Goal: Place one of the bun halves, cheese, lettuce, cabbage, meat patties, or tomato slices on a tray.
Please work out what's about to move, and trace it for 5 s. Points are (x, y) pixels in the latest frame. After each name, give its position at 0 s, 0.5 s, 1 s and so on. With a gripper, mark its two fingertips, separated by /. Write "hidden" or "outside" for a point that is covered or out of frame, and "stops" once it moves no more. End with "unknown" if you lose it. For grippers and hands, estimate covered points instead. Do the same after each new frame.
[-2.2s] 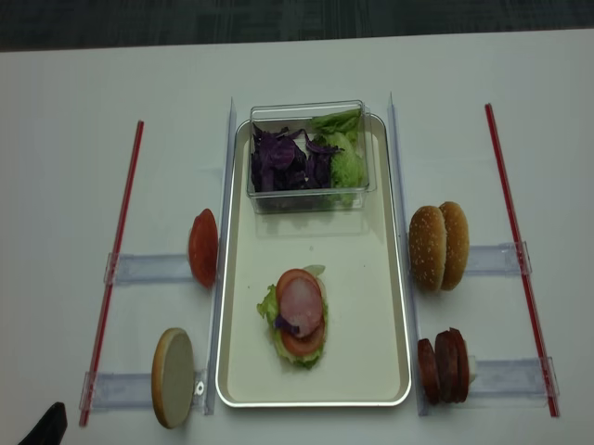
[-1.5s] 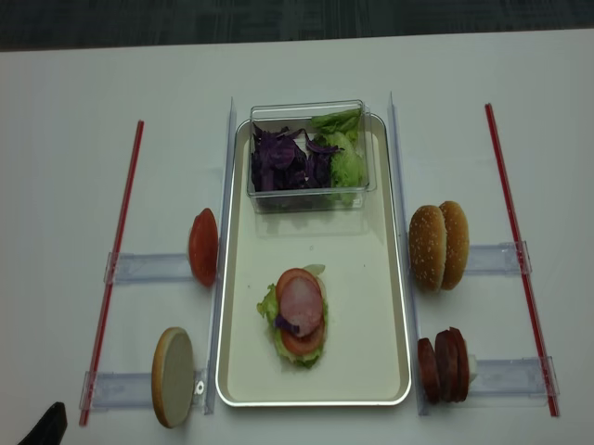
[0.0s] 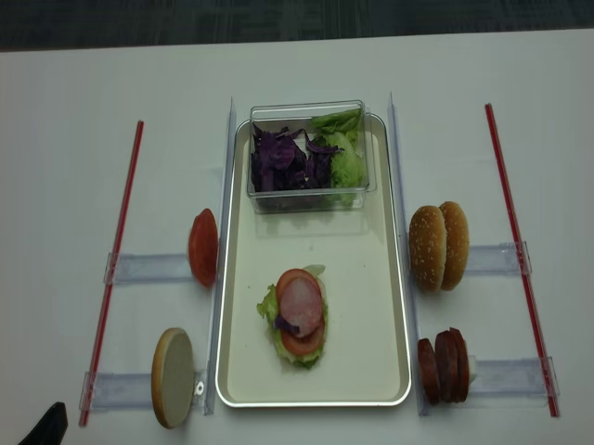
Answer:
black robot gripper: (63, 405)/(58, 402) (63, 405)/(58, 402) (63, 405)/(58, 402) (77, 382)/(75, 372) (90, 359)/(93, 341) (107, 325)/(114, 300) (146, 243)/(155, 218) (196, 166)/(205, 141) (236, 117)/(249, 92) (269, 108)/(286, 89) (289, 132)/(308, 116)

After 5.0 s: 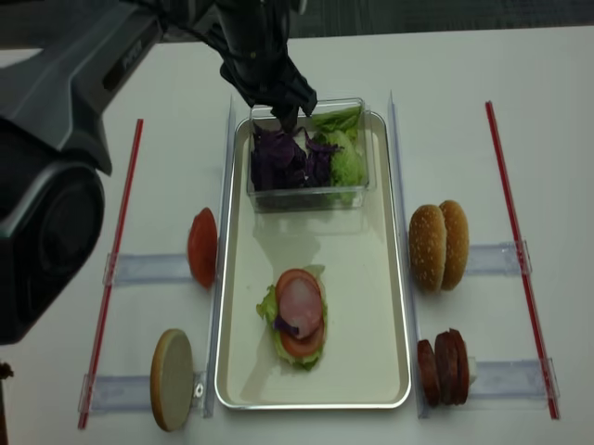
purple cabbage piece: (280, 152) (280, 152) (281, 156) (282, 157) (285, 140) (280, 140) (264, 166) (269, 214) (278, 268) (286, 319) (287, 318)
black robot gripper: (289, 132)/(308, 116) (284, 163)/(303, 146) (280, 165)/(296, 152) (281, 161)/(289, 155) (286, 142)/(292, 137) (281, 142)/(287, 138) (265, 169)/(272, 164) (268, 218)/(275, 212) (275, 271)/(282, 265) (281, 322)/(289, 316) (282, 323)/(290, 317)

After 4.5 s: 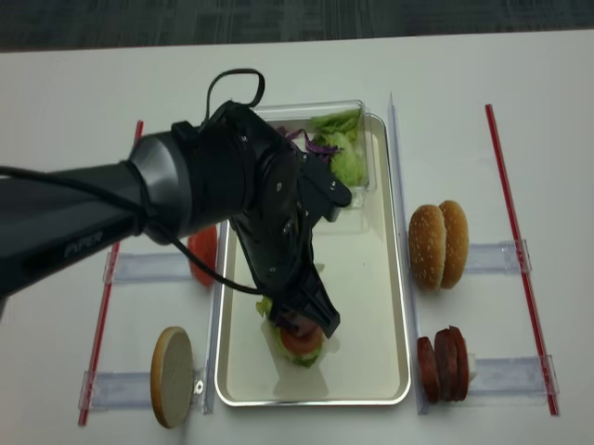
black robot gripper: (281, 322)/(289, 316) (282, 323)/(289, 317) (283, 323)/(290, 317) (280, 324)/(292, 315) (278, 320)/(295, 309) (283, 295)/(303, 287) (278, 259)/(299, 251) (175, 172)/(186, 154) (114, 151)/(124, 133) (67, 155)/(76, 137) (52, 235)/(55, 209)

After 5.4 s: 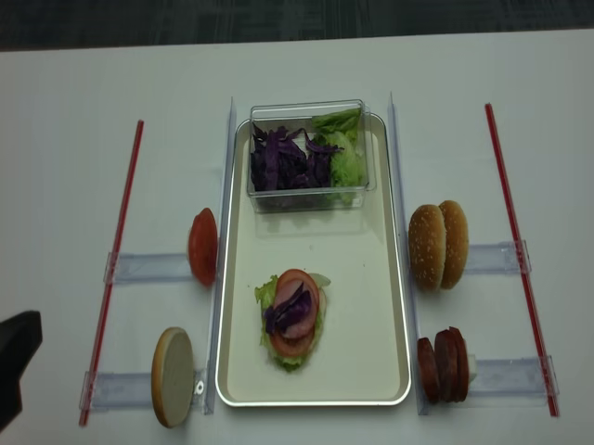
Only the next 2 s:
black robot gripper: (41, 333)/(37, 312) (46, 398)/(40, 392) (53, 421)/(47, 417) (53, 410)/(47, 406) (51, 399)/(45, 396)

